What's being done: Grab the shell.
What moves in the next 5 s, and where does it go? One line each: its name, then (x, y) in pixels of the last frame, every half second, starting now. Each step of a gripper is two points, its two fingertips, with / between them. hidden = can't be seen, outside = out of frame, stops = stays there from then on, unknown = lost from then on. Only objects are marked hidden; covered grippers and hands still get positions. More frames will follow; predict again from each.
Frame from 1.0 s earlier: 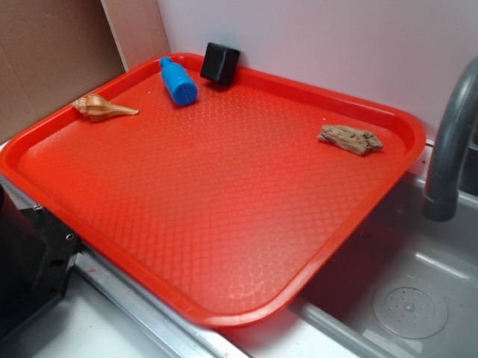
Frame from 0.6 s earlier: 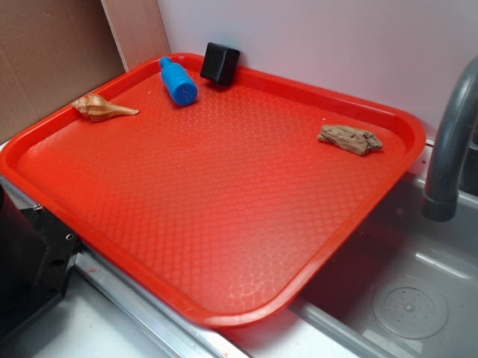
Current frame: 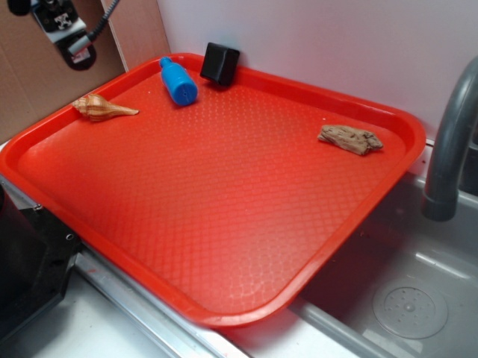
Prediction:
tan spiral shell: (101, 109) (101, 109) (101, 109) (101, 109) (100, 108) (89, 117) (75, 126) (75, 126) (75, 126) (82, 125) (79, 127)
blue plastic bottle: (178, 83) (178, 83) (178, 83) (178, 83) (178, 84) (162, 88) (158, 89) (171, 85) (161, 88) (167, 86) (166, 87)
black robot gripper: (84, 67)/(81, 44) (87, 70)/(84, 46) (93, 92)/(89, 60) (103, 110)/(101, 73) (124, 122)/(124, 90) (115, 134)/(115, 113) (108, 142)/(109, 125) (70, 132)/(80, 101) (36, 145)/(49, 103) (62, 153)/(72, 113) (83, 149)/(91, 117)

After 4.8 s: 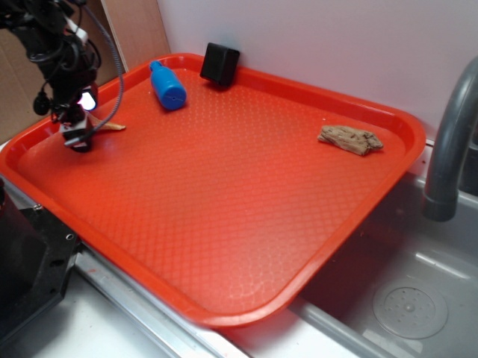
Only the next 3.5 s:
tan spiral shell: (89, 122) (65, 134) (54, 140) (52, 142) (54, 139) (56, 141) (68, 133) (96, 102)
black robot gripper: (82, 149)/(92, 112) (84, 149)/(90, 124) (57, 156)/(66, 124) (41, 163)/(52, 125) (45, 164)/(55, 126) (52, 167)/(60, 132) (73, 157)/(77, 122) (112, 126)/(111, 92)

